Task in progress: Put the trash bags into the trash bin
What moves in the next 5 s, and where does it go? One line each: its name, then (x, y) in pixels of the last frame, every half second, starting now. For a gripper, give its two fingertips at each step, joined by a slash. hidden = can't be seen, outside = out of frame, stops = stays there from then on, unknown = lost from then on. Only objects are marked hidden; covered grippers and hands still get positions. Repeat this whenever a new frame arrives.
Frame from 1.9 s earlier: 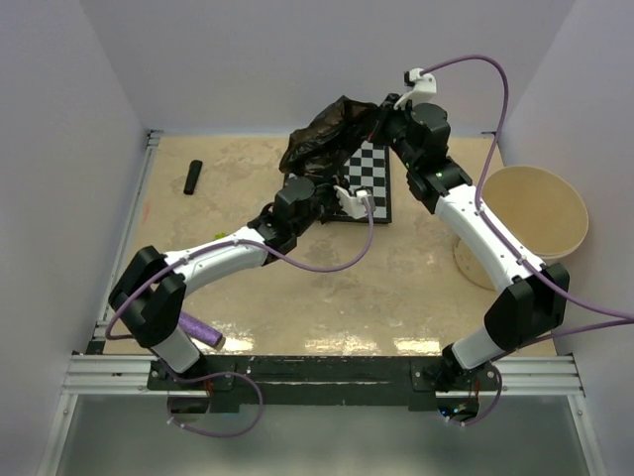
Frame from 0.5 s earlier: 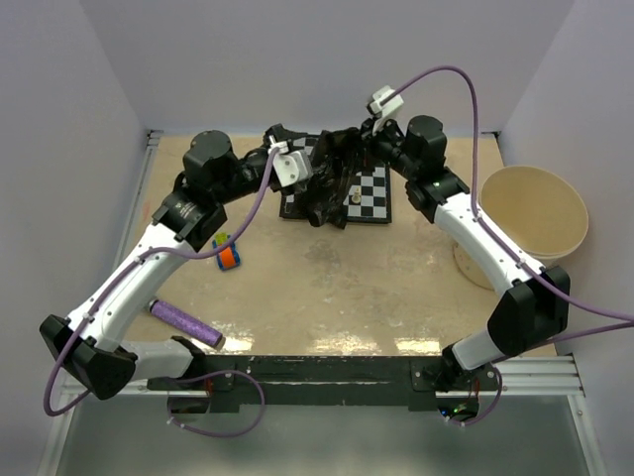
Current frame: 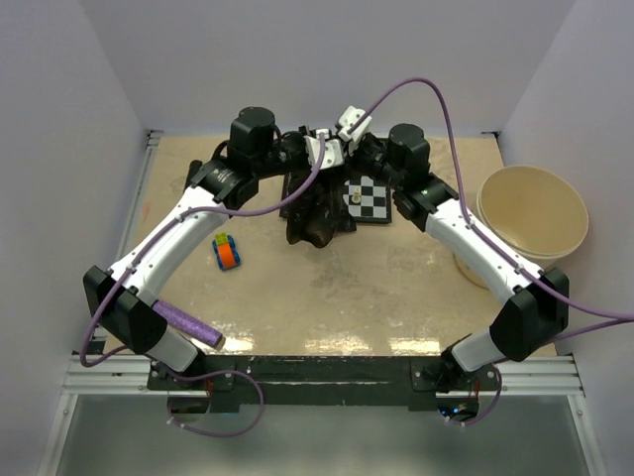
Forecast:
black plastic trash bag: (316, 200) (322, 178) (325, 163) (314, 166) (302, 172) (302, 169) (306, 163) (313, 168) (324, 181) (334, 174) (330, 154)
robot's left gripper: (328, 143)/(330, 150) (312, 140)/(312, 140) (279, 128)/(279, 128) (270, 129)/(270, 129) (272, 130)/(272, 130) (260, 130)/(260, 130) (243, 130)/(243, 130) (252, 135)/(252, 135) (273, 133)/(290, 155) (308, 138)/(311, 145) (273, 128)/(273, 128)
robot's right gripper: (326, 149)/(326, 149) (327, 162)/(343, 147) (366, 147)/(366, 147) (343, 165)/(361, 148) (304, 175)/(314, 157) (311, 156)/(311, 156) (346, 149)/(346, 149) (364, 148)/(364, 148) (349, 143)/(349, 143) (347, 143)/(348, 143) (389, 118)/(389, 118)

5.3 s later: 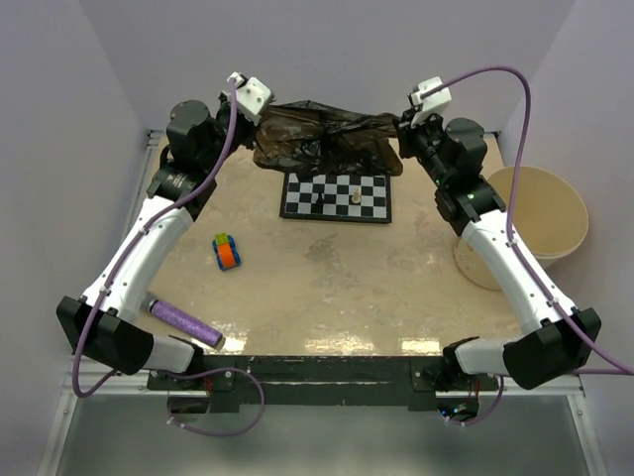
black plastic trash bag: (324, 139) (314, 155) (309, 151) (311, 140) (311, 116) (312, 117) (312, 120) (314, 124) (314, 140) (301, 157) (299, 166)
robot's left gripper: (264, 105)/(264, 105) (294, 106)/(294, 106) (303, 111)/(303, 111) (261, 75)/(293, 107) (255, 102)/(281, 118) (287, 120)/(311, 123) (291, 119)/(312, 117) (296, 131)/(298, 130) (281, 129)/(281, 129) (274, 123)/(274, 123) (269, 125)/(269, 125)
robot's right gripper: (396, 118)/(396, 118) (347, 144)/(367, 120) (317, 143)/(337, 109) (311, 131)/(311, 131) (325, 78)/(325, 78) (330, 91)/(330, 91) (330, 93)/(330, 93) (338, 92)/(338, 92) (337, 110)/(347, 105) (328, 157)/(344, 146) (325, 172)/(339, 158)

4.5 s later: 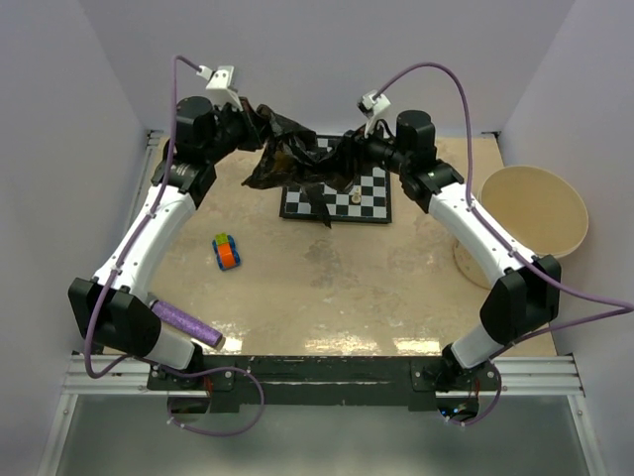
black plastic trash bag: (299, 159) (299, 167) (290, 169) (273, 158) (265, 145) (272, 148) (295, 109) (314, 25) (336, 169) (331, 211) (311, 175)
robot's left gripper: (274, 124)/(274, 124) (269, 126)/(269, 126) (268, 127)/(268, 127) (258, 112)/(258, 112) (248, 93)/(248, 93) (244, 118)/(244, 118) (255, 68)/(255, 68) outside (300, 202)/(300, 202) (295, 198)/(295, 198) (272, 77)/(272, 77)
robot's right gripper: (327, 159)/(342, 148) (325, 172)/(339, 158) (324, 183)/(338, 171) (310, 189)/(325, 176) (287, 169)/(299, 157) (311, 141)/(311, 141) (344, 80)/(344, 79) outside (365, 206)/(365, 206) (375, 170)/(376, 169) (358, 44)/(358, 43)

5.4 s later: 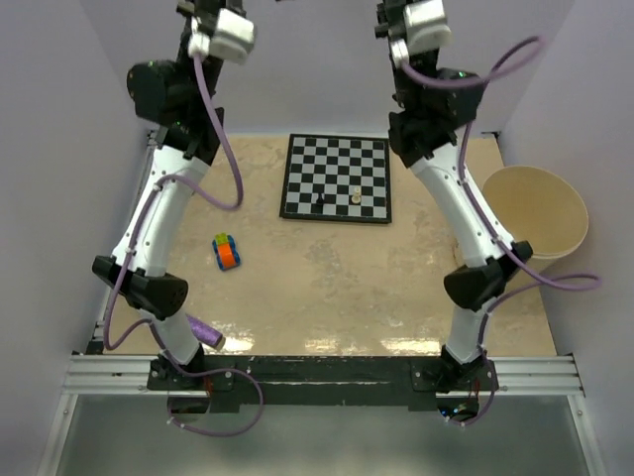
black plastic trash bag: hidden hidden (326, 253) (308, 99) (291, 8) (326, 195) (320, 211) (303, 95) hidden hidden (319, 208)
robot's left gripper: outside (278, 244)/(278, 244) (281, 203)/(281, 203) (255, 73)/(255, 73) outside (293, 212)/(293, 212) (278, 196)/(278, 196) (261, 50)/(261, 50) (277, 9)/(277, 9) (282, 210)/(282, 210) (282, 182)/(282, 182)
robot's right gripper: outside (383, 246)/(383, 246) (369, 189)/(369, 189) (366, 32)/(366, 32) outside (368, 215)/(368, 215) (368, 194)/(368, 194) (352, 30)/(352, 30) outside (391, 198)/(391, 198) (362, 161)/(362, 161)

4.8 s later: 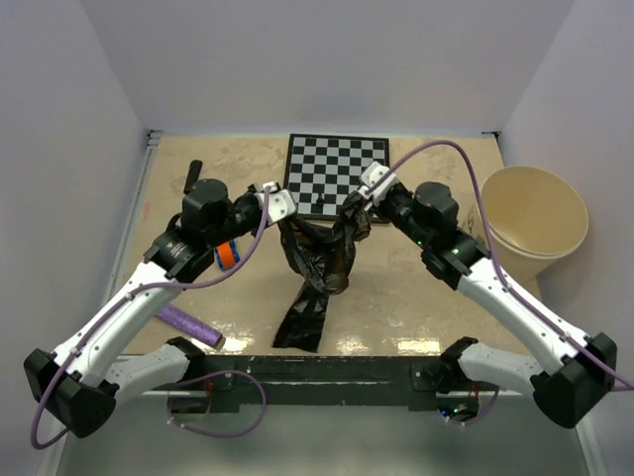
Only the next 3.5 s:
black plastic trash bag: (320, 262) (305, 105) (287, 69) (336, 252) (319, 164) (310, 51) (326, 170) (336, 247)
robot's left gripper: (284, 200)/(284, 200) (258, 25)/(258, 25) (299, 131)/(299, 131) (278, 222)/(278, 222) (272, 170)/(272, 170) outside (269, 258)/(269, 258) (276, 229)/(276, 229)
robot's right gripper: (366, 183)/(366, 183) outside (348, 95)/(348, 95) (380, 191)/(380, 191) (353, 135)/(353, 135) outside (393, 259)/(393, 259) (379, 187)/(379, 187)

